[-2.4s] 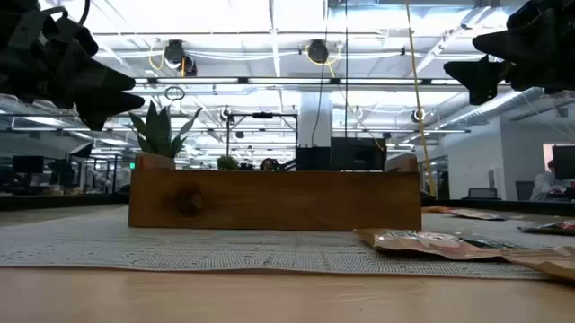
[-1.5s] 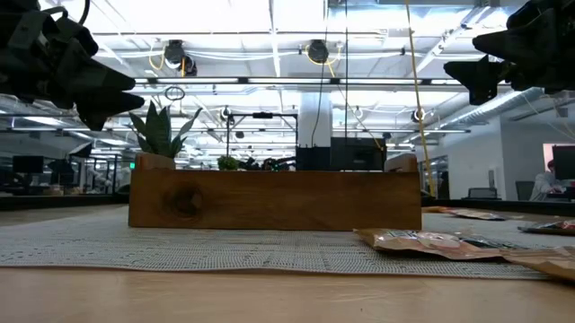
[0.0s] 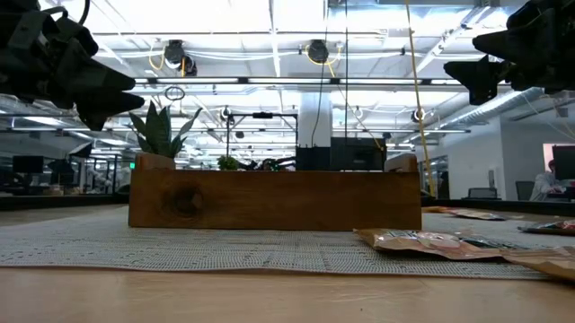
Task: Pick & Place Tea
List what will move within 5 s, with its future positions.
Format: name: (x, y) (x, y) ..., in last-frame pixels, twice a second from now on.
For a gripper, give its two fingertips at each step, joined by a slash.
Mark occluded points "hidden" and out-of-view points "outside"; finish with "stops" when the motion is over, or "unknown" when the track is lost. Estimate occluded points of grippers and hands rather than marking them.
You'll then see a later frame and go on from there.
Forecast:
robot's right gripper: (465, 68)/(441, 86) (465, 68)/(441, 87) (465, 68)/(441, 86) (465, 68)/(441, 87) (465, 61)/(441, 86) (451, 68)/(437, 97) (452, 52)/(437, 83) (512, 145)/(509, 164) (573, 197)/(572, 217) outside outside

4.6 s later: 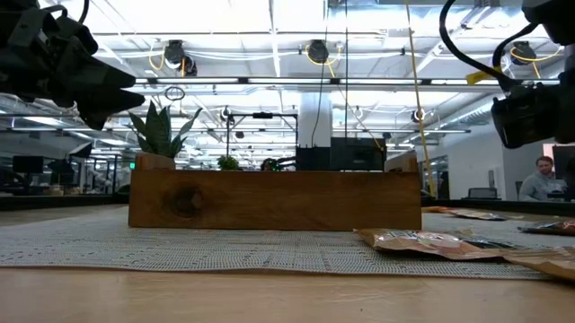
dark-label vanilla cinnamon tea packet: (557, 229) (557, 229) (553, 230) (548, 231) (545, 232) (546, 233) (544, 233) (542, 234) (541, 234) (541, 234) (540, 229)
tea packet with pink picture: (436, 244) (436, 244) (436, 244) (436, 244) (435, 244) (430, 245) (425, 245) (421, 246) stops
robot's right gripper: outside outside (572, 201)/(572, 201) (539, 153)/(534, 163) outside/(566, 227) outside outside outside (555, 172)/(524, 207) (540, 187)/(508, 193) outside/(546, 256)

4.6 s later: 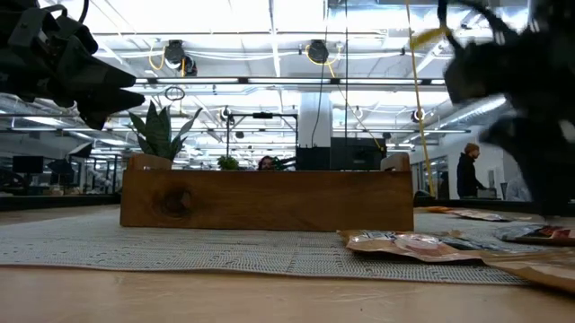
dark-label vanilla cinnamon tea packet: (541, 234) (539, 227) (514, 191) (399, 76) (336, 118) (320, 148) (312, 155) hidden hidden hidden hidden
robot's right gripper: outside/(540, 229) outside/(547, 256) (555, 239)/(554, 239) (383, 77)/(383, 77) (323, 137)/(323, 137) (325, 158)/(325, 158) (322, 161)/(323, 156) (343, 138)/(332, 134) (327, 156)/(303, 148) (318, 170)/(295, 164) (325, 179)/(301, 175)

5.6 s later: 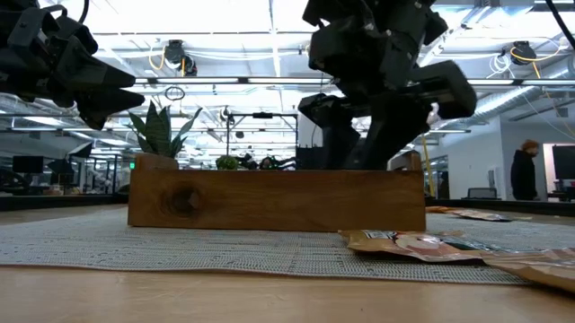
dark-label vanilla cinnamon tea packet: hidden (361, 179) (369, 173) (377, 166) (378, 169) (378, 175) (378, 180) (378, 183) (379, 183) (382, 183) (387, 183)
wooden box: (277, 197) (282, 197) (287, 197) (291, 197) (292, 197) (292, 197) (292, 197) (292, 197) (292, 197) (295, 197) (304, 197)
robot's right gripper: (351, 180)/(324, 178) (368, 147)/(341, 150) (406, 155)/(383, 157) (380, 152)/(376, 153) (362, 148)/(362, 148) (374, 144)/(374, 144) (377, 157)/(377, 157) (354, 121)/(353, 120) (358, 152)/(358, 152) (362, 181)/(362, 181) (385, 224)/(385, 224)

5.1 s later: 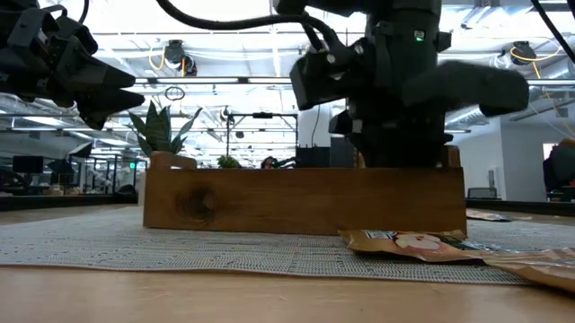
tea packet with pink picture: (419, 246) (419, 246) (419, 246) (419, 246) (419, 246) (419, 246) (419, 246) (419, 246) (419, 246) (419, 246) (405, 245)
robot's right gripper: (384, 222)/(384, 222) (381, 212)/(381, 212) (404, 167)/(404, 167) (506, 100)/(505, 100) outside outside (508, 202)/(506, 204) (436, 149)/(429, 155) (498, 175)/(502, 183) (563, 222)/outside (553, 227)/(568, 242)

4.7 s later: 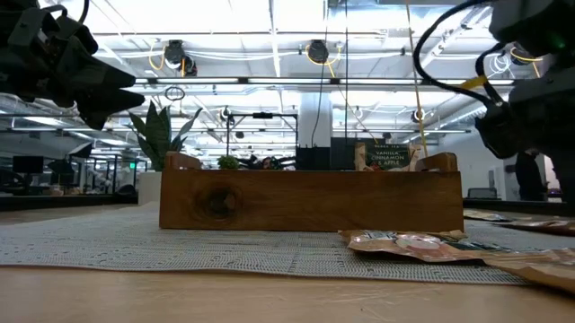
dark-label vanilla cinnamon tea packet: (387, 183) (374, 183) (357, 183) (349, 183) stops
wooden box: (312, 197) (295, 197) (276, 197) (268, 197) stops
woven grey placemat: (267, 242) (250, 241) (232, 239) (225, 239) stops
tea packet with pink picture: (419, 246) (395, 244) (375, 242) (367, 240) stops
tan tea packet with pale picture: (555, 268) (540, 271) (519, 277) (510, 279) stops
glossy tan tea packet: (481, 215) (468, 215) (437, 216) (422, 216) stops
brown tea packet: (546, 226) (531, 227) (483, 226) (461, 226) stops
robot's right gripper: (571, 229)/outside (542, 225)/(554, 238) (467, 139)/(467, 145) (429, 46)/(428, 48) outside outside/(450, 38) (564, 132)/(540, 185) outside/(554, 205) outside outside outside

